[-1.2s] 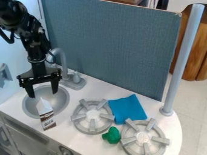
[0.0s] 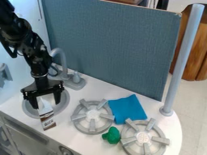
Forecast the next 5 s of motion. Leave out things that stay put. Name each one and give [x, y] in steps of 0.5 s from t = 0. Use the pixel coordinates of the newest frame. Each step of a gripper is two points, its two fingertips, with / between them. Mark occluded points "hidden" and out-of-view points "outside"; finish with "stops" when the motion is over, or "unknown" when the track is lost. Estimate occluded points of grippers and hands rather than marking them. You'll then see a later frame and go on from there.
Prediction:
brown and white milk carton: [46, 115] [47, 115] [48, 114] [49, 113] [49, 113] [50, 103] [60, 90] [71, 88] [81, 85] [91, 84] [91, 85]
black robot gripper: [36, 108]/[58, 104] [38, 111]/[58, 106] [39, 114]/[58, 108] [39, 111]/[56, 106] [39, 111]/[56, 106] [40, 101]/[57, 96] [50, 85]/[68, 81] [62, 83]/[78, 79] [74, 82]/[88, 78] [84, 81]/[97, 77] [82, 82]/[95, 76]

